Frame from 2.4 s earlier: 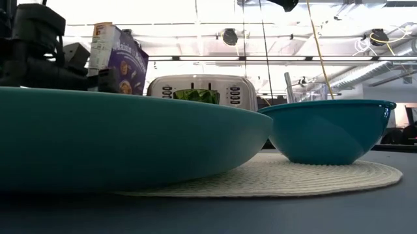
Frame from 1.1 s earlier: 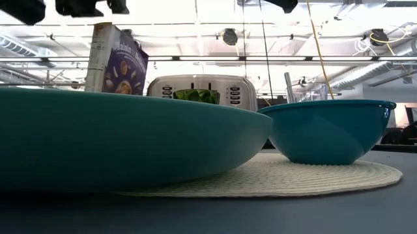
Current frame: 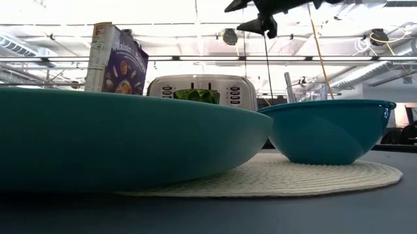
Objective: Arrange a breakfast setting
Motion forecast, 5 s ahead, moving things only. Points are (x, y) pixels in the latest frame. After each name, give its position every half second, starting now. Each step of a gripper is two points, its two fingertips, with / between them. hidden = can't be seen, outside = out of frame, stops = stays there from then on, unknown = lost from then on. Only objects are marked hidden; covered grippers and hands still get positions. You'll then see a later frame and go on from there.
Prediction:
robot's right gripper: (226, 13)/(237, 29) (222, 44)/(237, 54) (222, 62)/(238, 70) (225, 73)/(241, 81) (221, 73)/(234, 81) (217, 60)/(227, 67) (226, 66)/(237, 71) (225, 71)/(236, 76) (219, 82)/(229, 87) (224, 84)/(234, 88) (226, 85)/(232, 87)

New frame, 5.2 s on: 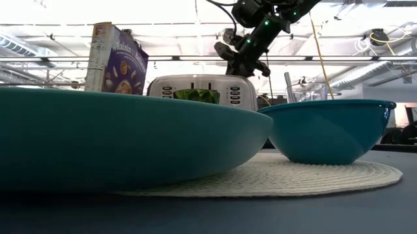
robot's right gripper: (226, 84)/(229, 85) (227, 84)/(227, 84) (223, 83)/(226, 84) (220, 78)/(228, 84) (223, 32)/(230, 38) outside/(218, 3) (228, 61)/(235, 64) (225, 73)/(232, 77) (224, 73)/(233, 77) (224, 87)/(233, 90) (229, 90)/(232, 91)

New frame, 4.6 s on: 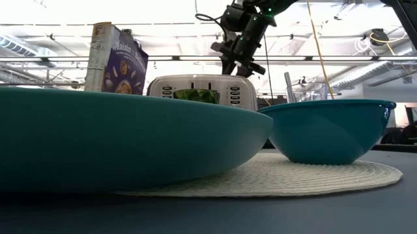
toasted bagel half: hidden hidden hidden hidden hidden (221, 39) (217, 33) (208, 17) (188, 5) (153, 0) (189, 18)
robot's left gripper: outside outside outside outside outside outside (148, 5)/outside outside outside outside outside
robot's right gripper: (224, 87)/(233, 91) (229, 90)/(232, 91) (228, 88)/(229, 88) (232, 63)/(233, 64) (233, 36)/(234, 36) (227, 27)/(228, 28) (224, 23)/(224, 24) (215, 5)/(215, 6) outside outside (204, 3)/(204, 6)

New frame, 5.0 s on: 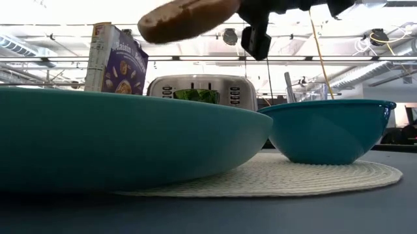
toasted bagel half: (189, 18) hidden hidden hidden hidden hidden hidden hidden (121, 0) (113, 32) (110, 56)
robot's left gripper: outside outside (147, 0)/outside (152, 2)/outside outside outside outside outside outside (97, 48)/(98, 34) (96, 69)/(97, 54)
robot's right gripper: (204, 3)/(204, 6) outside outside outside outside outside outside outside outside outside outside

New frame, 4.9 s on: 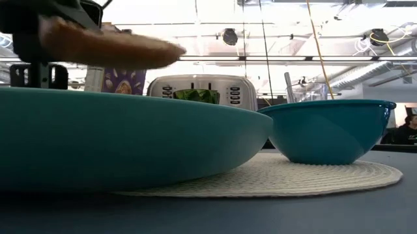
toasted bagel half: (111, 46) (109, 97) (113, 102) hidden hidden hidden hidden hidden hidden hidden hidden
robot's left gripper: (98, 53)/(99, 38) (104, 111)/(107, 99) (109, 114)/(113, 96) (104, 130)/(114, 90) (104, 115)/(111, 72) (113, 79)/(118, 34) (147, 42)/outside (158, 47)/(161, 10) stops

